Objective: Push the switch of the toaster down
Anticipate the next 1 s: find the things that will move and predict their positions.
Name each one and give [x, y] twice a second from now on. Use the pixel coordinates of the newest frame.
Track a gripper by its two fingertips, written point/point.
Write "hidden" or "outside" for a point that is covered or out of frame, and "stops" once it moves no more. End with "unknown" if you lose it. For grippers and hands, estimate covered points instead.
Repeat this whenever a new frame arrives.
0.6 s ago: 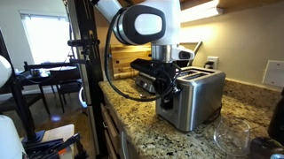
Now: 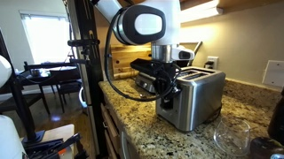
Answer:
gripper: [164, 106]/[164, 106] [165, 107]/[159, 102] [142, 73]/[129, 67]

